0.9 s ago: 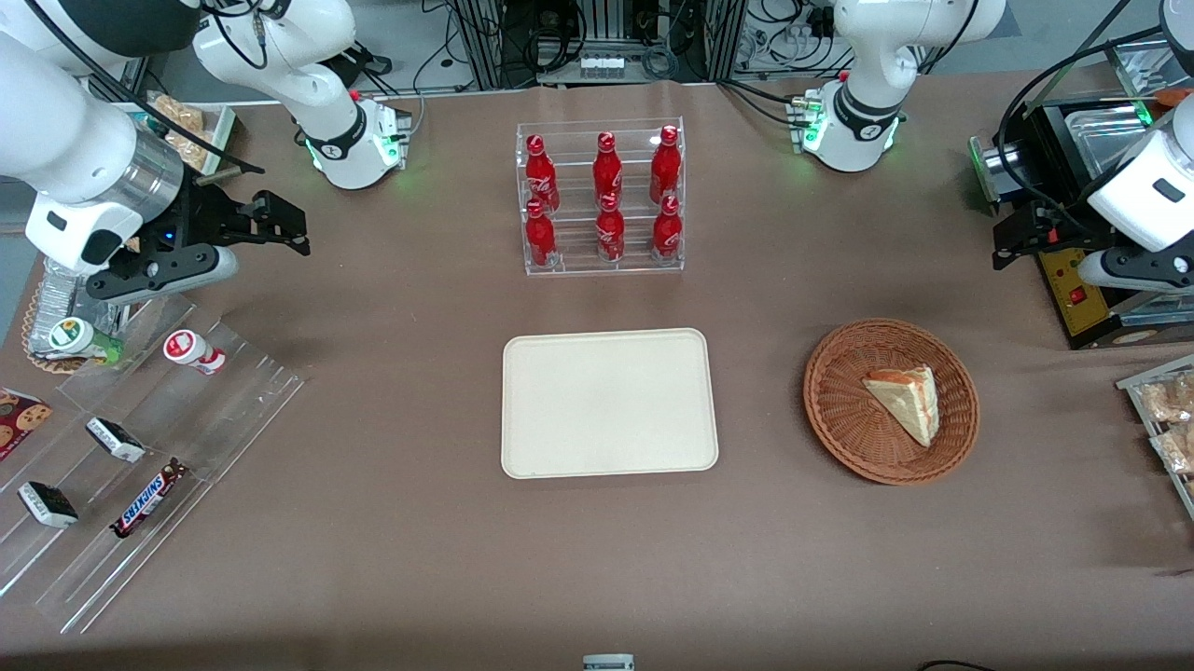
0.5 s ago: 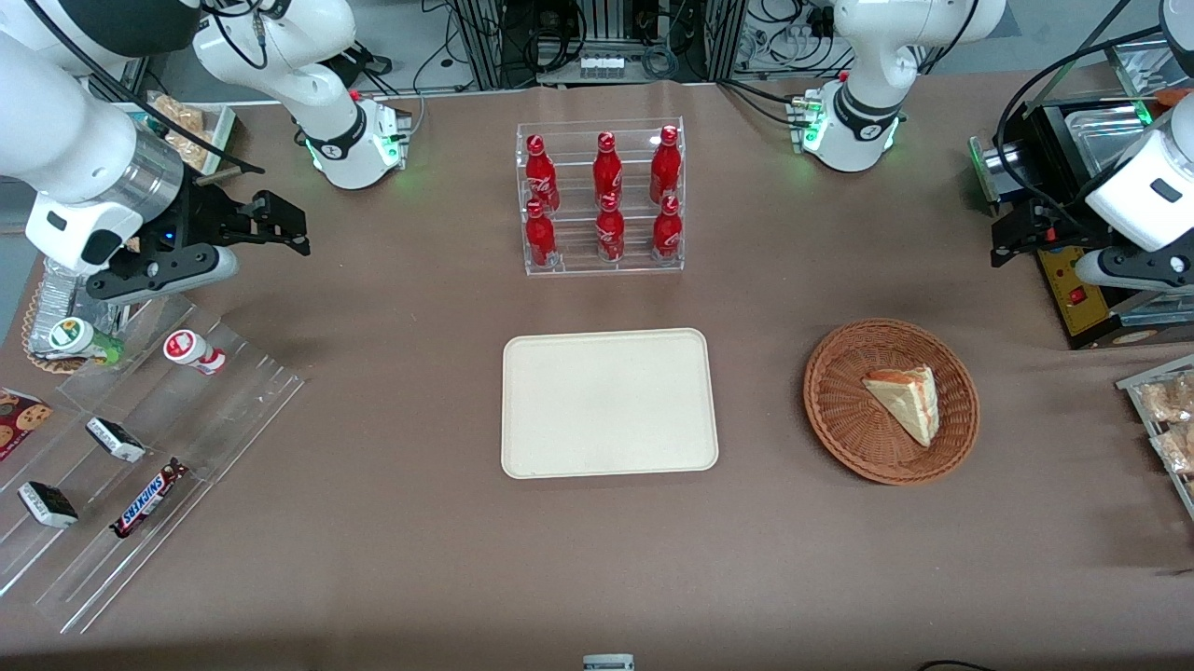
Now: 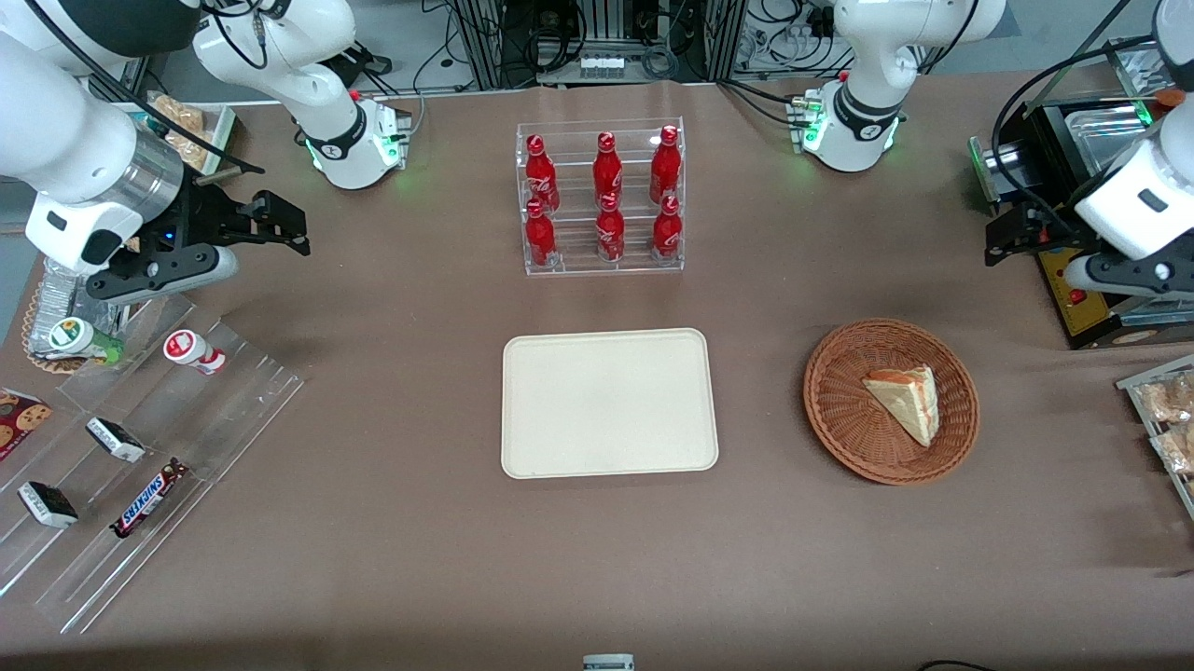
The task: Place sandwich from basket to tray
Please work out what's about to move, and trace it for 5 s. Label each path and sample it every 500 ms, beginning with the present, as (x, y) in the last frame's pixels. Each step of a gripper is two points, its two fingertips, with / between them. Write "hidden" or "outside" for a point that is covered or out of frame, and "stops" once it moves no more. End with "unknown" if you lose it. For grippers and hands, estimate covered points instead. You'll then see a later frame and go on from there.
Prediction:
triangular sandwich: (907, 403) (907, 403) (907, 403) (907, 403) (877, 408) (773, 424) (644, 423) (611, 411) (602, 408) stops
gripper: (989, 262)/(1066, 269) (934, 334)/(999, 341) (900, 377)/(949, 361) (899, 401)/(924, 372) (900, 396)/(911, 386) (765, 405)/(773, 401) (640, 400)/(648, 398) (601, 384)/(612, 382) (587, 390)/(629, 384) (643, 374)/(702, 364) (806, 377)/(868, 368)

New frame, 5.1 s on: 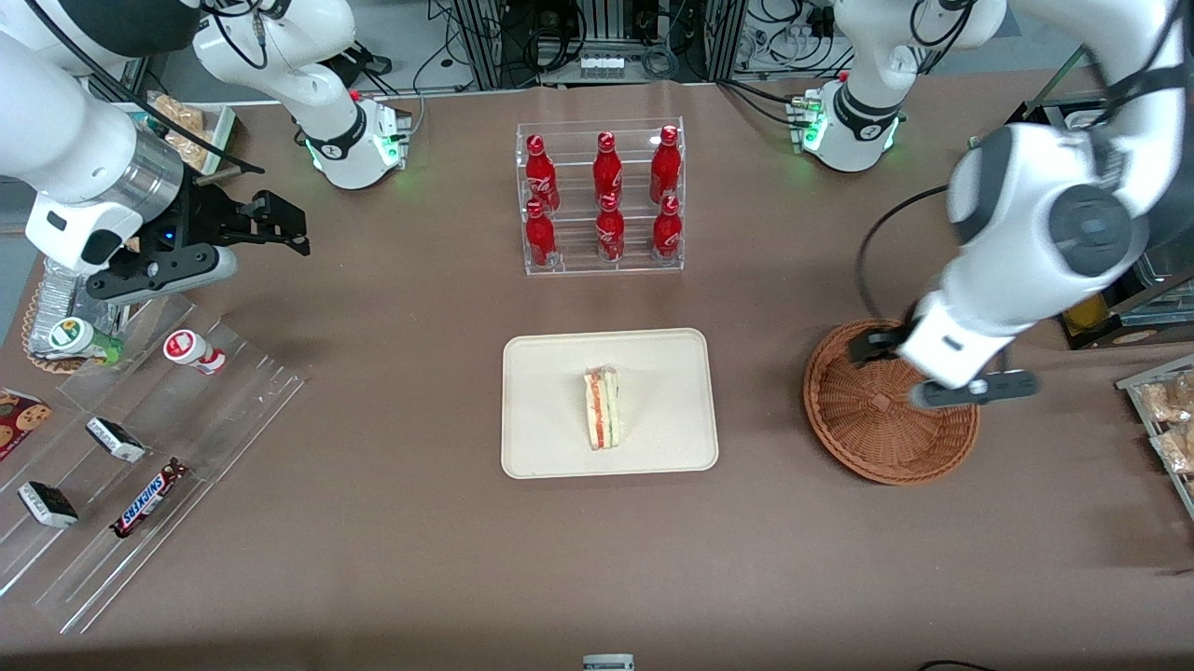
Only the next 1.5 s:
gripper: (855, 364)/(919, 356) (983, 292)/(1055, 292) (1023, 261)/(1100, 261) (1022, 262)/(1098, 262)

